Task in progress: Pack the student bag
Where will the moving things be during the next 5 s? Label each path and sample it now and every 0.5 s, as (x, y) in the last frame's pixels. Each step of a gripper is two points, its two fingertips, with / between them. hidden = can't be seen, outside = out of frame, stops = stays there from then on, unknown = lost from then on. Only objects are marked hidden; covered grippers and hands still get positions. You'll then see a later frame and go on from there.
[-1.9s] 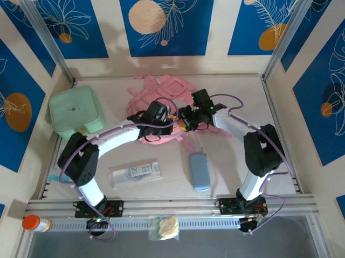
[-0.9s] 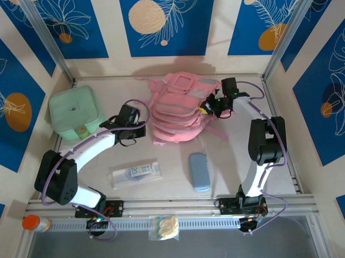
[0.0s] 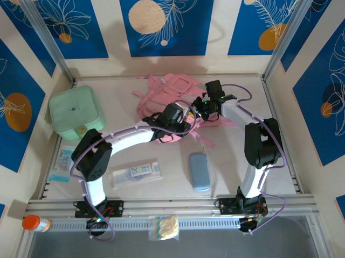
robot's left gripper: (181, 125)/(187, 127) (181, 121)/(186, 123) (184, 121)/(184, 121) (168, 124)/(168, 124) (180, 125)/(186, 126) (182, 122)/(188, 123) (182, 118)/(186, 118) (184, 119)/(184, 119) (176, 125)/(176, 125) (164, 127)/(165, 127) (161, 128)/(161, 128)
robot's right gripper: (188, 113)/(188, 113) (188, 110)/(188, 110) (188, 111)/(188, 111) (188, 112)/(188, 112) (188, 113)/(188, 113) (187, 111)/(188, 111) (188, 110)/(188, 110) (188, 111)/(188, 111) (185, 116)/(185, 116) (184, 115)/(184, 115) (183, 115)/(190, 121)

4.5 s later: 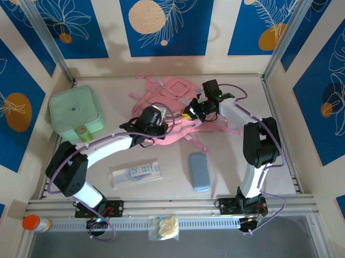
robot's left gripper: (164, 127)/(164, 127) (161, 129)/(162, 129) (162, 129)/(162, 129) (162, 131)/(162, 131) (159, 128)/(159, 128) (154, 128)/(154, 128) (155, 128)/(155, 128) (155, 128)/(155, 128) (150, 130)/(150, 130) (139, 140)/(139, 140) (170, 130)/(175, 130)
robot's right gripper: (184, 115)/(184, 115) (184, 115)/(190, 122) (175, 123)/(180, 129) (175, 122)/(175, 122) (186, 112)/(186, 112) (182, 112)/(187, 117) (166, 124)/(172, 131) (164, 122)/(170, 129) (162, 121)/(162, 121) (186, 105)/(186, 105) (180, 114)/(180, 114)

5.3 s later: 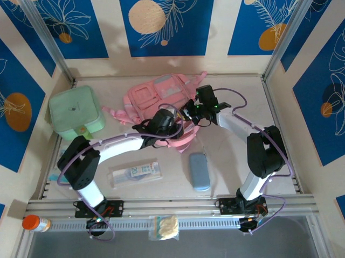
blue pencil case: (199, 171) (199, 171) (199, 171) (199, 171) (199, 171) (199, 171) (199, 171) (199, 171) (199, 171) (198, 170) (206, 162)
robot's left gripper: (176, 129)/(181, 129) (174, 126)/(180, 125) (169, 127)/(175, 126) (170, 127)/(171, 127) (160, 130)/(160, 130) (139, 127)/(139, 127) (138, 129)/(143, 128) (148, 148)/(156, 148) (146, 150)/(156, 150) (143, 146)/(155, 147) (149, 124)/(163, 132)
robot's right gripper: (179, 115)/(179, 115) (178, 115)/(178, 115) (177, 115)/(177, 115) (177, 115)/(177, 115) (179, 115)/(179, 115) (178, 113)/(178, 113) (176, 116)/(185, 122) (190, 156)/(210, 157) (192, 180)/(212, 179) (191, 182)/(209, 181) (195, 177)/(209, 176)

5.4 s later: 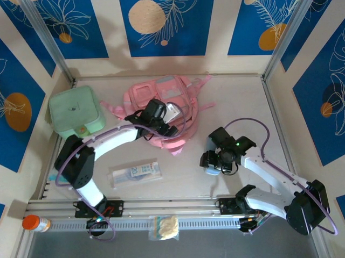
pink backpack: (162, 110) (162, 110) (162, 110) (164, 111) (168, 113) stops
blue pencil case: (212, 155) (211, 154) (209, 152) (204, 138) (188, 120) (178, 114) (175, 113) (173, 112) hidden hidden hidden
robot's left gripper: (163, 116)/(174, 128) (167, 110)/(176, 120) (172, 115)/(175, 120) (174, 107)/(174, 107) (174, 93)/(174, 94) (174, 93)/(175, 93) (175, 93)/(175, 93) (176, 93)/(176, 93) (176, 95)/(179, 96) (155, 108)/(163, 105) (145, 126)/(149, 121)
robot's right gripper: (205, 165)/(218, 168) (203, 163)/(216, 167) (202, 162)/(215, 166) (199, 150)/(211, 154) (175, 122)/(187, 124) (177, 120)/(188, 124) (173, 117)/(177, 119) (177, 121)/(180, 123) (180, 119)/(183, 121) (190, 132)/(194, 133) (180, 138)/(184, 139)

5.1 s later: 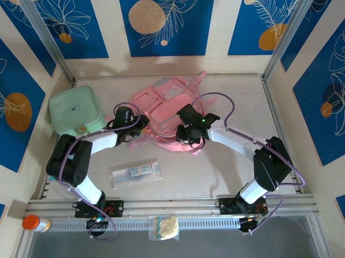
pink backpack: (169, 113) (170, 112) (173, 112) (175, 112) (176, 111) (176, 111) (174, 109) stops
robot's left gripper: (144, 126)/(148, 121) (153, 124)/(155, 121) (159, 122)/(159, 121) (161, 120)/(161, 120) (162, 119)/(162, 119) (162, 119)/(162, 119) (160, 116)/(160, 116) stops
robot's right gripper: (180, 138)/(184, 139) (179, 137)/(183, 138) (179, 138)/(186, 139) (170, 135)/(177, 134) (174, 133)/(180, 133) (179, 136)/(183, 136) (173, 134)/(179, 133) (170, 134)/(175, 133) (174, 127)/(179, 126) (170, 127)/(175, 126) (171, 129)/(176, 127)

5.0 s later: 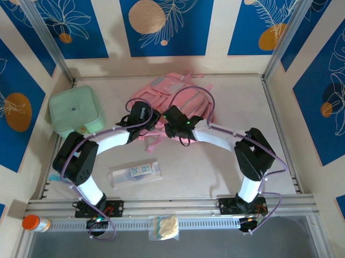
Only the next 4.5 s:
pink backpack: (173, 108) (173, 108) (173, 108) (174, 107) (174, 107) (173, 107) (172, 107) (171, 107) (174, 108) (184, 113)
robot's left gripper: (160, 115)/(160, 115) (161, 115)/(161, 115) (161, 115)/(161, 114) (162, 115)/(162, 115) (162, 116)/(162, 115) (161, 114)/(161, 114) (159, 113)/(159, 113) (156, 114)/(156, 114) (156, 114)/(156, 114) (160, 101)/(160, 100)
robot's right gripper: (171, 129)/(176, 127) (171, 129)/(178, 127) (169, 127)/(174, 127) (176, 128)/(181, 127) (178, 130)/(184, 129) (178, 128)/(179, 127) (182, 125)/(182, 125) (185, 132)/(185, 132) (184, 133)/(184, 133) (162, 128)/(162, 128)

